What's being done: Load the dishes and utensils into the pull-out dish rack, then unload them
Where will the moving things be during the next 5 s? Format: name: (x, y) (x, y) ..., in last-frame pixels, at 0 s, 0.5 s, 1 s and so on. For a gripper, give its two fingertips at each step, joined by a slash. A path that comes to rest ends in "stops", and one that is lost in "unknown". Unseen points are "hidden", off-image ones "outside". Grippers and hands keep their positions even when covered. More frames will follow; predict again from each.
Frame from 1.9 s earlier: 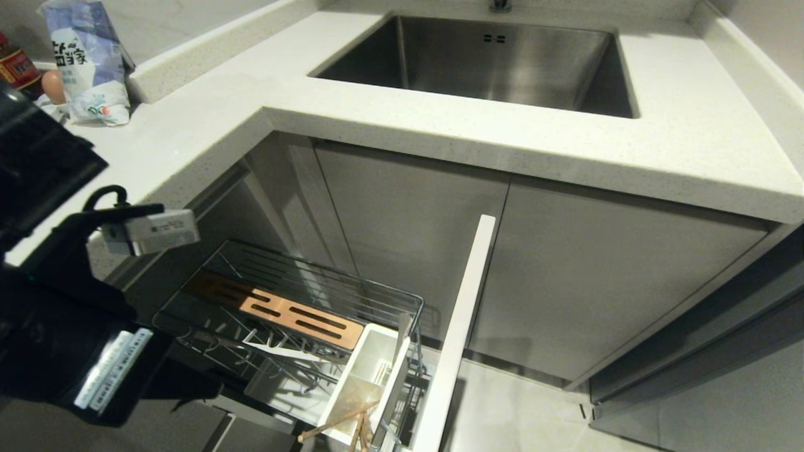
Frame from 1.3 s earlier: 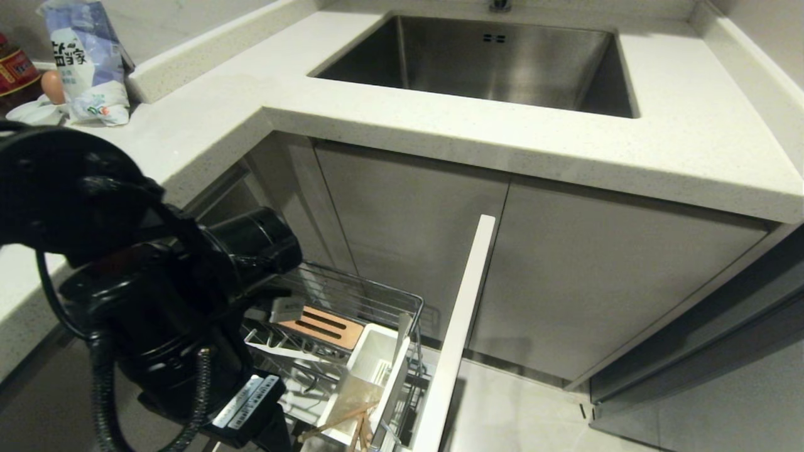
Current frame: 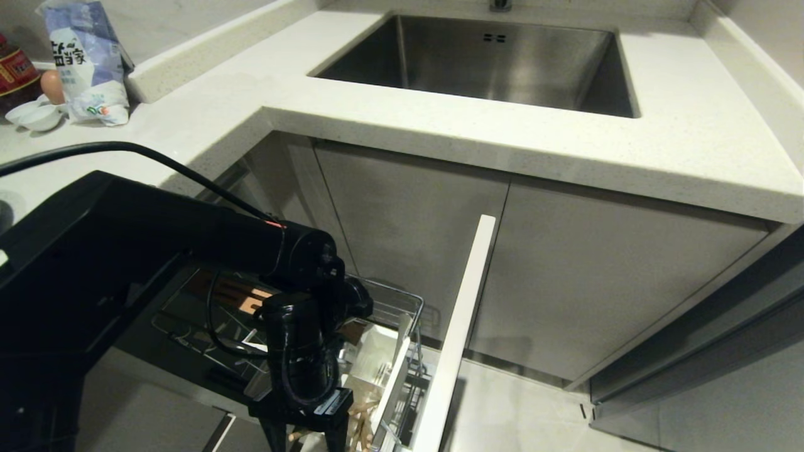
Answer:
wooden chopstick: (339, 419) (339, 420) (328, 425) (296, 411) (171, 278) (87, 137) hidden hidden hidden hidden hidden
robot's left gripper: outside outside outside outside (89, 448)/outside outside stops

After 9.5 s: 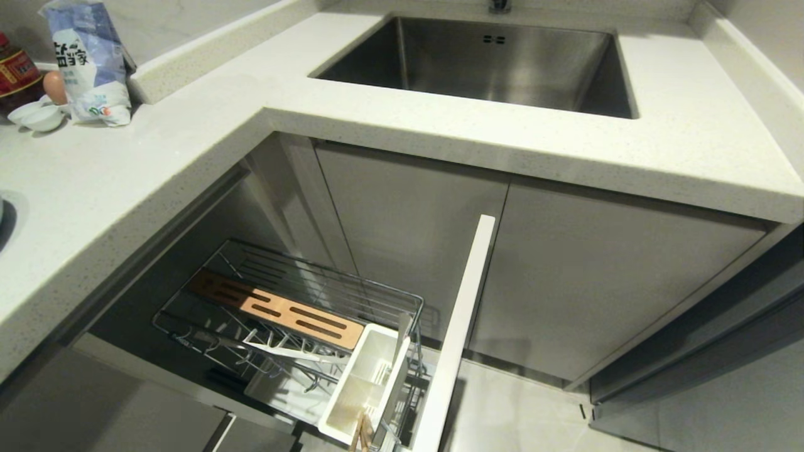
pull-out dish rack with grey front panel: (333, 352) (333, 352) (337, 355) (342, 361) (348, 367) stops
robot's left gripper: outside outside outside outside outside outside outside outside outside outside (325, 227)/(325, 227)

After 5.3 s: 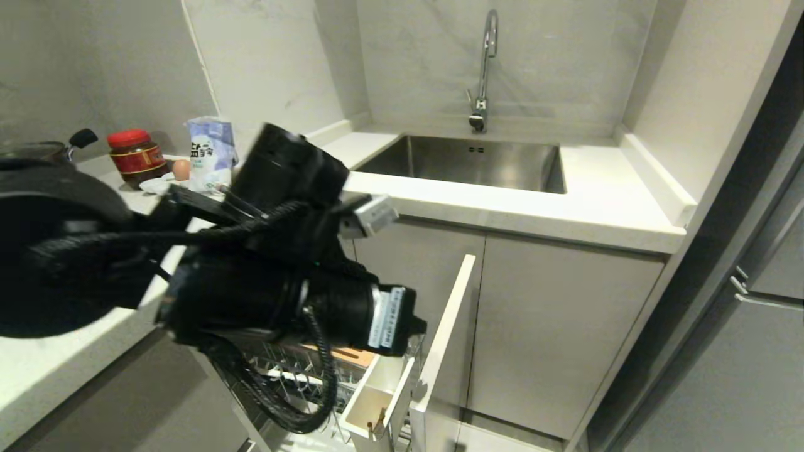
pull-out dish rack with grey front panel: (352, 372) (348, 371) (344, 370) (336, 367) (312, 359) (283, 347) (260, 338) stops
robot's left gripper: (421, 320)/(422, 320) (456, 381)/(458, 381) (442, 369)/(443, 370) (409, 340)/(410, 340) (364, 321)/(365, 322) (299, 283)/(300, 283) (287, 280)/(288, 280) (311, 258)/(312, 259) (135, 165)/(137, 165) outside outside

